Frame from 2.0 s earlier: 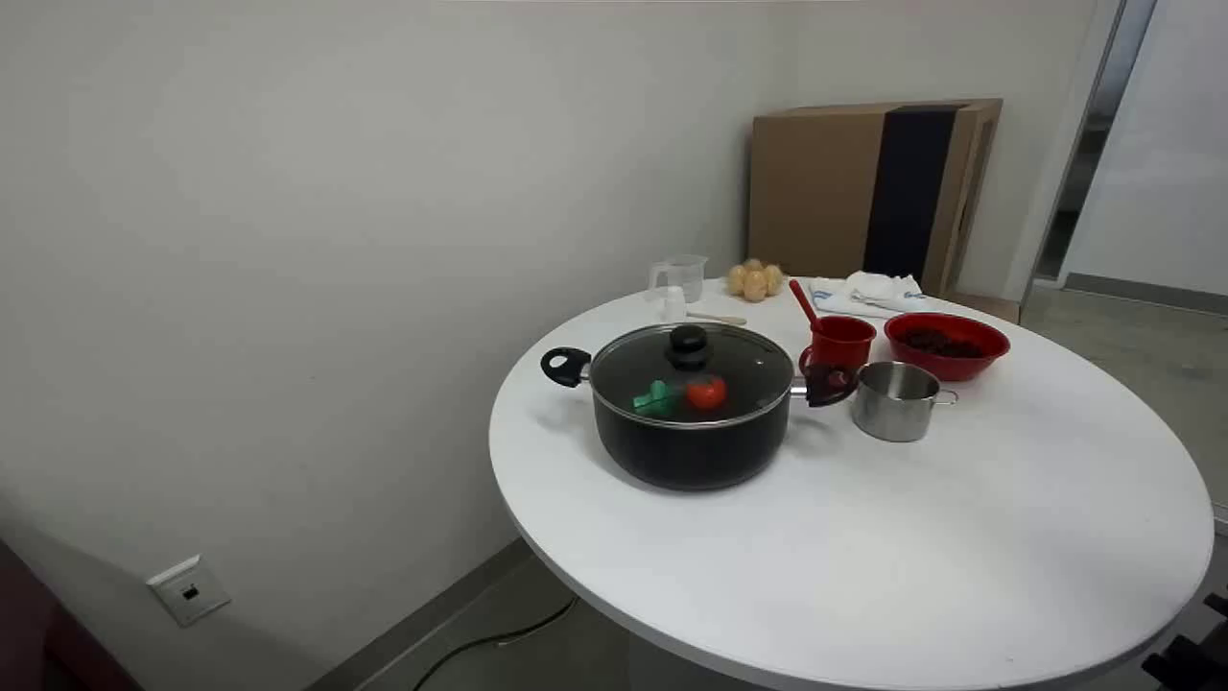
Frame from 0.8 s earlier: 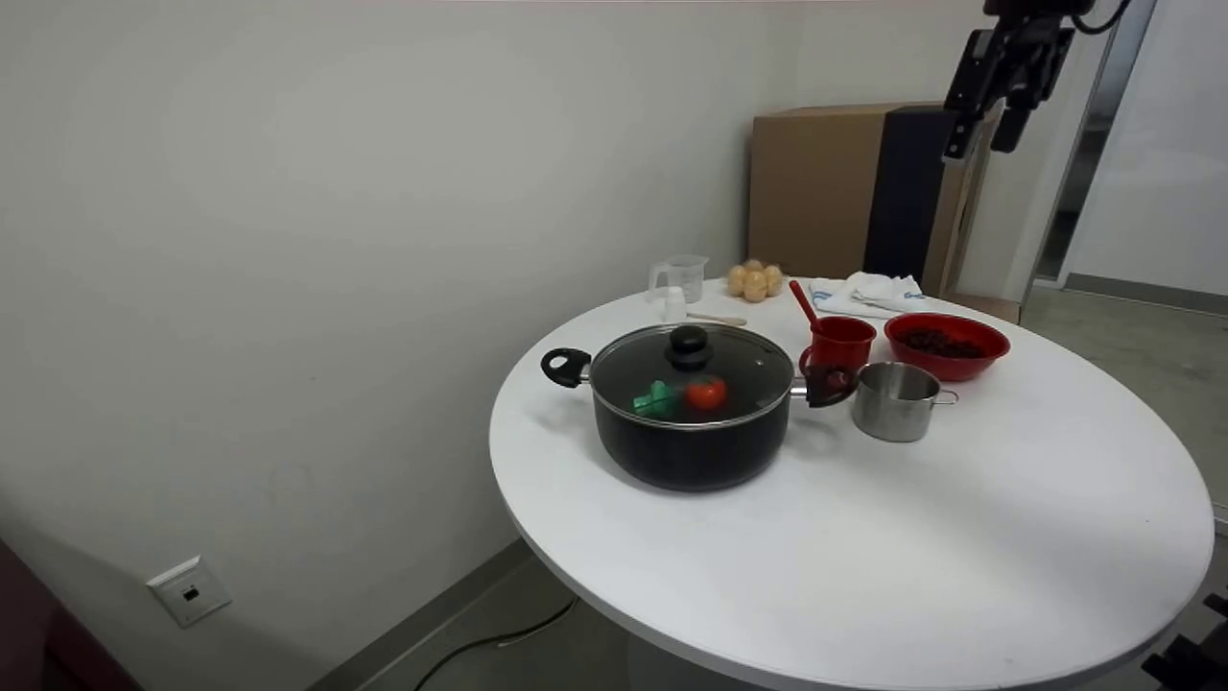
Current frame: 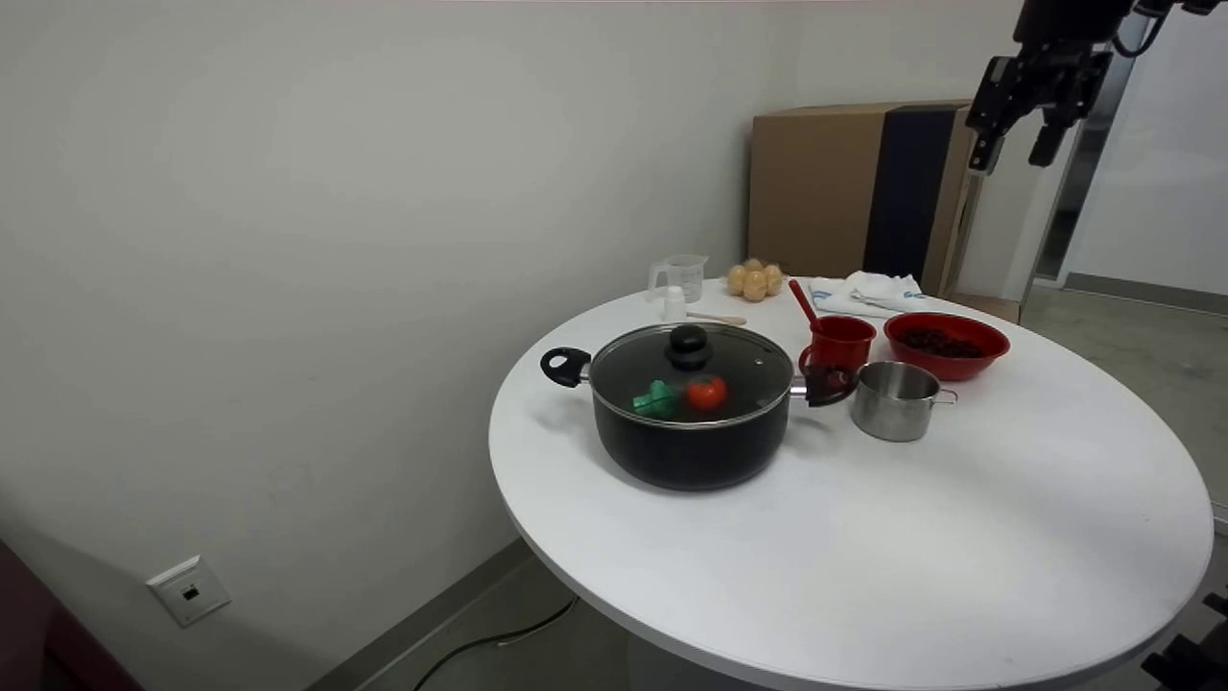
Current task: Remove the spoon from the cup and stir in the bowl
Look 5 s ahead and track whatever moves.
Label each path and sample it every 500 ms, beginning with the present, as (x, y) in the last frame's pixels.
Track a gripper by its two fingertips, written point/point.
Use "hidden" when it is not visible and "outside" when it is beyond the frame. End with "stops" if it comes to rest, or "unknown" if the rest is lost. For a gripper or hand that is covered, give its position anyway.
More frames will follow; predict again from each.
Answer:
gripper: (1037, 165)/(981, 177) (960, 189)/(909, 198) (877, 241)/(833, 251) (871, 246)/(831, 259) (854, 251)/(818, 269) (833, 262)/(799, 281) (820, 274)/(787, 294) (819, 279)/(785, 299) (812, 289)/(789, 304) (801, 290)/(795, 294) (800, 278)/(794, 282)

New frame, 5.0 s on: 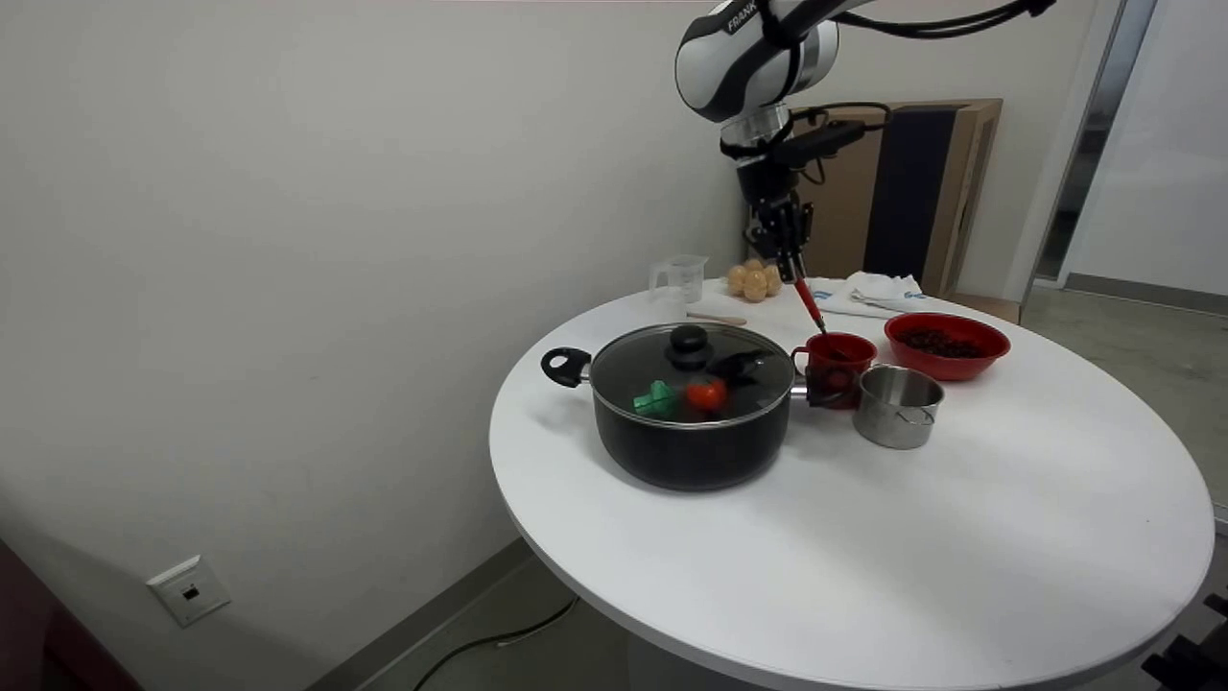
red-handled spoon: (817, 319) (798, 269) (764, 192) (836, 217) (908, 242) (925, 257) (932, 279) (958, 288) (966, 292) (947, 299) (927, 306)
gripper: (800, 278)/(794, 282) (782, 223)/(775, 226) (763, 135)/(755, 136) (853, 154)/(845, 155) (914, 190)/(905, 191) (933, 205)/(924, 207) (935, 231)/(926, 233) (967, 237)/(958, 238) (991, 248)/(982, 250) (957, 268)/(948, 270) (931, 265)/(923, 267)

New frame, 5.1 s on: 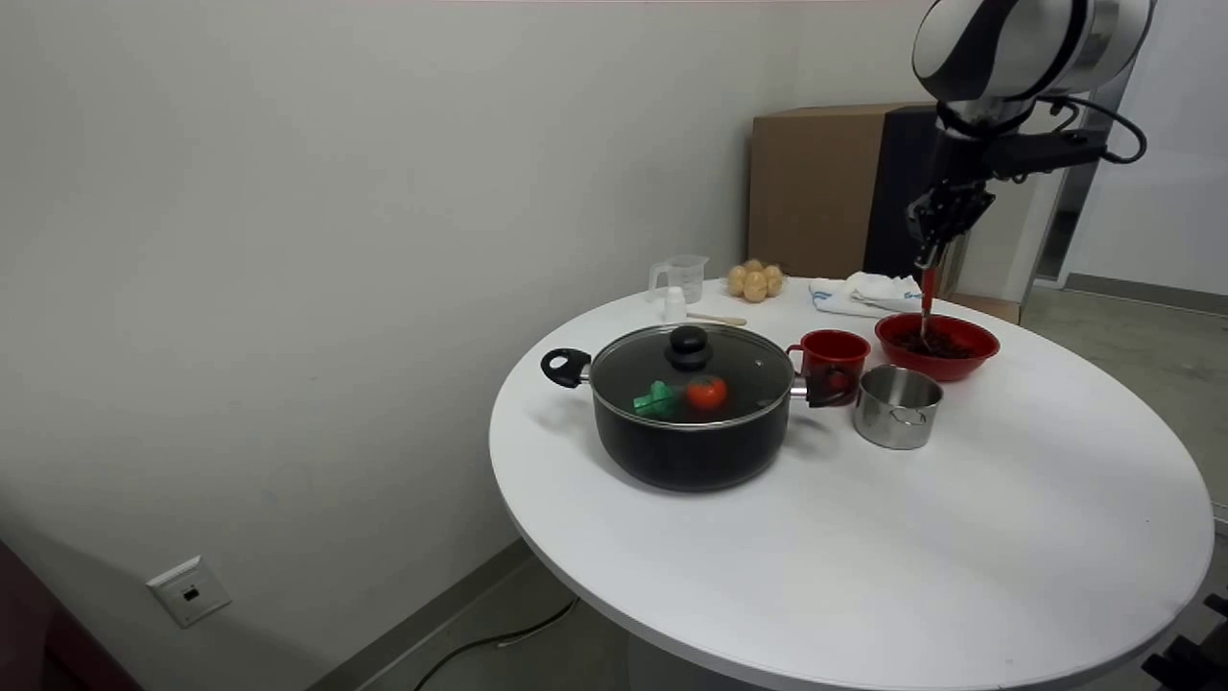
red-handled spoon: (925, 307) (937, 300) (946, 301) (921, 301) (885, 303) (866, 306) (883, 310) (899, 313) (872, 313) (865, 313) (871, 302)
red bowl with dark contents: (936, 345) (936, 345) (936, 345) (927, 345) (908, 345) (895, 346) (896, 347) (896, 347) (891, 349) stops
gripper: (931, 263)/(923, 265) (944, 253)/(936, 255) (950, 258)/(942, 260) (929, 253)/(922, 255) (890, 254)/(883, 256) (865, 258)/(859, 260) (891, 263)/(884, 265) (907, 265)/(900, 266) (873, 264)/(867, 266) (866, 264)/(859, 266) (888, 257)/(882, 259)

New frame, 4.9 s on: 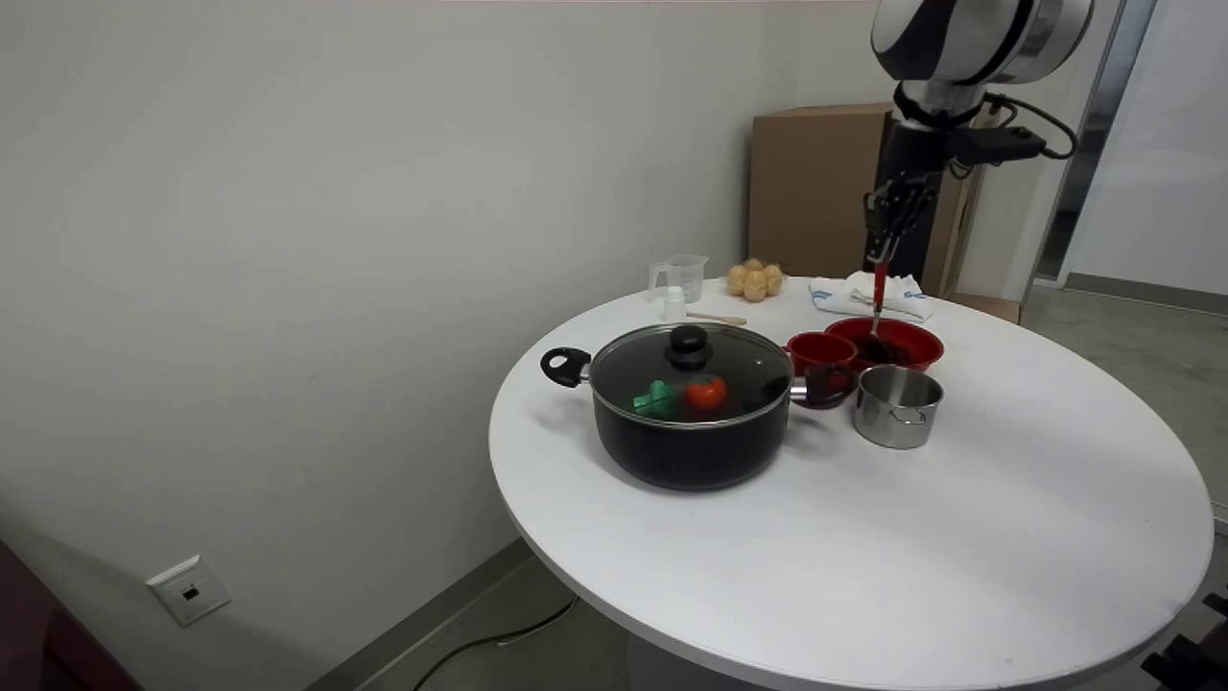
red-handled spoon: (877, 309) (854, 281) (846, 268) (861, 274) (869, 279) (870, 282) (875, 275) (879, 283) (878, 289) (868, 297) (873, 299)
gripper: (882, 259)/(876, 261) (872, 236)/(866, 236) (858, 214)/(852, 213) (887, 223)/(881, 221) (890, 236)/(884, 233) (892, 237)/(886, 235) (901, 228)/(895, 225) (900, 240)/(894, 237) (899, 252)/(893, 250) (887, 257)/(881, 255) (891, 259)/(885, 258)

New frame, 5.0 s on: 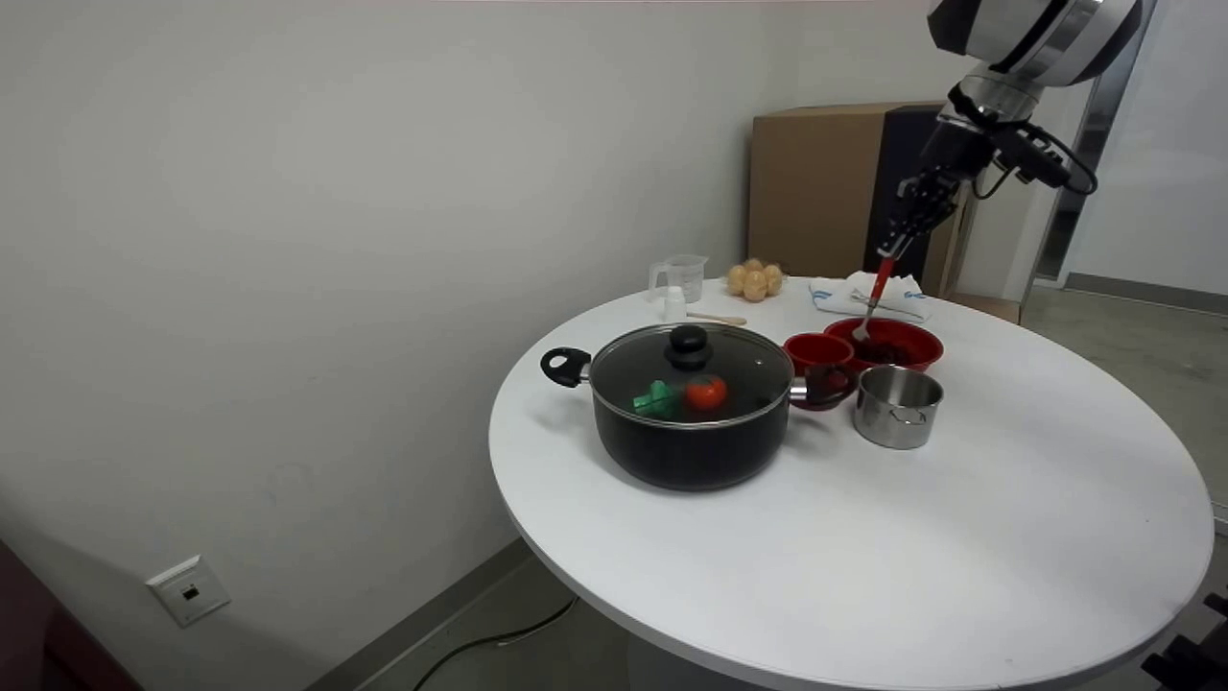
red-handled spoon: (873, 299) (887, 299) (900, 294) (891, 306) (870, 307) (862, 302) (877, 299) (896, 295) (915, 290) (905, 292) (888, 296)
gripper: (891, 259)/(885, 258) (908, 256)/(902, 255) (920, 248)/(915, 247) (908, 263)/(903, 262) (884, 262)/(879, 261) (876, 258)/(871, 257) (893, 255)/(889, 254) (927, 250)/(922, 249) (934, 243)/(929, 243) (924, 244)/(919, 244) (904, 251)/(899, 251)

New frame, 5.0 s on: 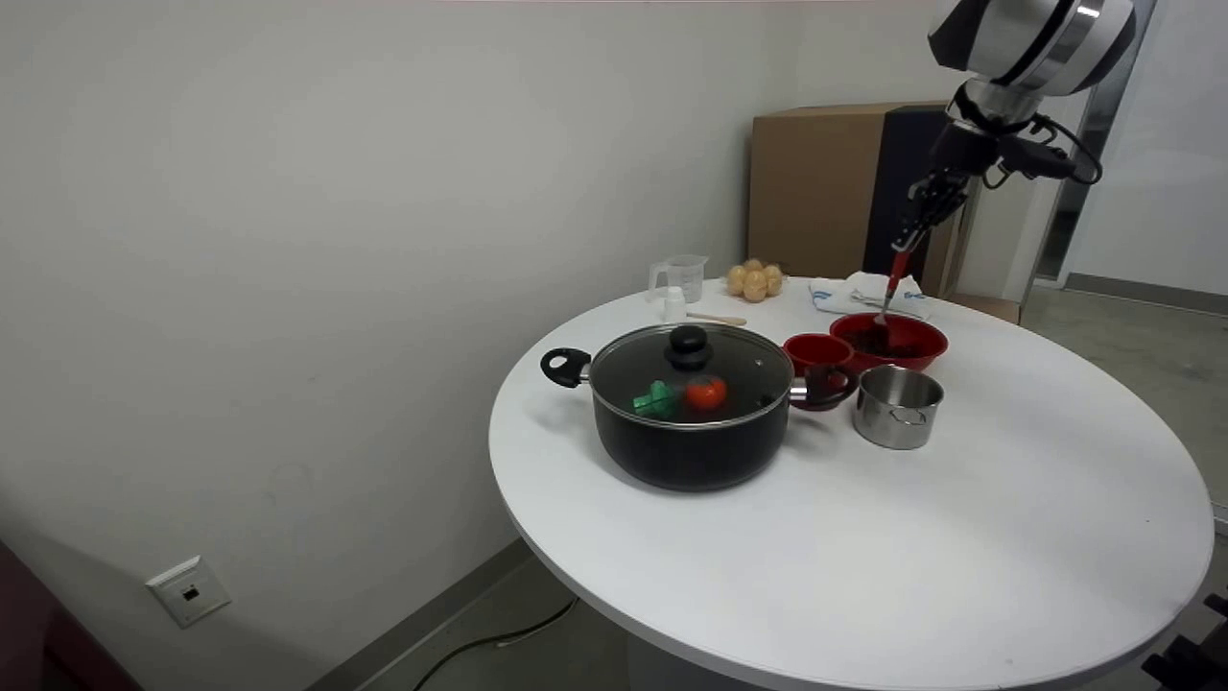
red-handled spoon: (888, 296) (875, 296) (861, 297) (848, 298) (838, 298) (821, 305) (852, 298) (873, 300) (862, 306) (836, 310) (836, 305)
red bowl with dark contents: (888, 345) (879, 345) (870, 344) (862, 344) (862, 344) (847, 344) (846, 344) (849, 344) (850, 345) (843, 346) (838, 347)
gripper: (904, 251)/(899, 251) (869, 249)/(863, 249) (849, 253)/(844, 253) (863, 252)/(858, 253) (852, 253)/(847, 253) (832, 261)/(827, 261) (857, 256)/(852, 256) (897, 254)/(891, 254) (879, 261)/(874, 261) (841, 265)/(836, 265) (845, 260)/(841, 260)

